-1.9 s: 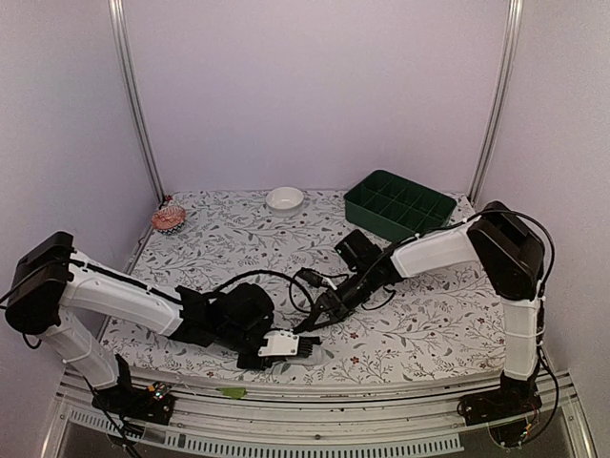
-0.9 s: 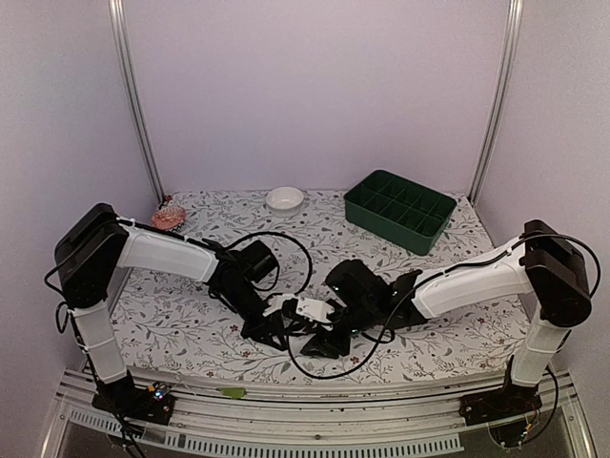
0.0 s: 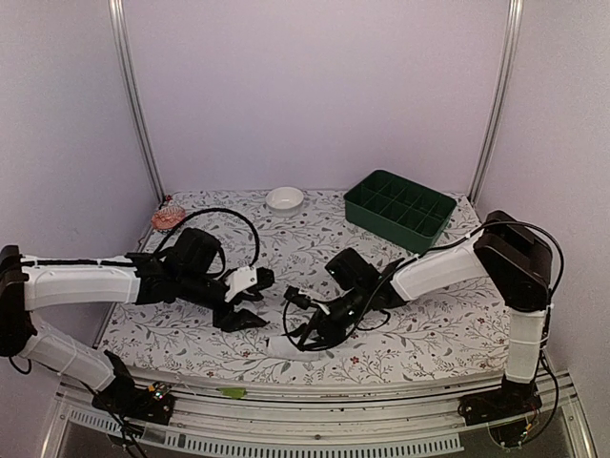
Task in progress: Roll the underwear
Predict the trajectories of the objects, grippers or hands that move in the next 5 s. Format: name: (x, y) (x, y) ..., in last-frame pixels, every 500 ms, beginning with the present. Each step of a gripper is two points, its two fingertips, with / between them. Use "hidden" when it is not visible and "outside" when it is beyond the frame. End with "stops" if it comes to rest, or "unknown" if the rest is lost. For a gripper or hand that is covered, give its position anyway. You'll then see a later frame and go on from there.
white underwear: (292, 348) (290, 350) (292, 351) (297, 350) (303, 348) (302, 350) (300, 352) (299, 352) (317, 299) (374, 221) (420, 212)
robot's left gripper: (262, 301)/(265, 325) (272, 337)/(270, 365) (285, 339)/(283, 362) (291, 344)/(290, 352) (298, 344)/(297, 350) (299, 349)/(298, 352) (298, 351)/(297, 353) (296, 351)/(296, 354) (275, 283)/(282, 313) (243, 201)/(268, 231) (239, 212)/(267, 237)
robot's right gripper: (300, 347)/(301, 345) (296, 345)/(297, 345) (297, 345)/(298, 346) (307, 337)/(311, 337) (332, 327)/(339, 318) (308, 355)/(314, 333) (299, 362)/(301, 341) (304, 358)/(304, 354) (308, 328)/(311, 321) (365, 211)/(373, 210) (427, 208)/(433, 211)

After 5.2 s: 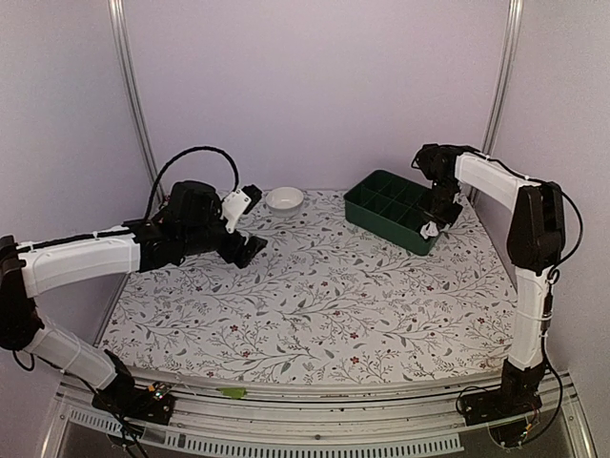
robot's left gripper: (237, 217)/(264, 243) (234, 223)/(260, 249) (235, 227)/(261, 253) (237, 230)/(263, 256) (240, 231)/(266, 258) (243, 232)/(268, 260) (244, 233)/(269, 260) (244, 227)/(270, 254) (244, 226)/(269, 253) (242, 225)/(268, 253) (229, 191)/(259, 208)
robot's right gripper: (433, 225)/(439, 228) (436, 221)/(442, 224) (430, 223)/(435, 226) (422, 235)/(428, 238) (422, 232)/(431, 238) (421, 226)/(435, 234) (420, 221)/(439, 233) (420, 196)/(443, 210) (415, 200)/(438, 213) (417, 213)/(438, 225) (412, 180)/(439, 196)

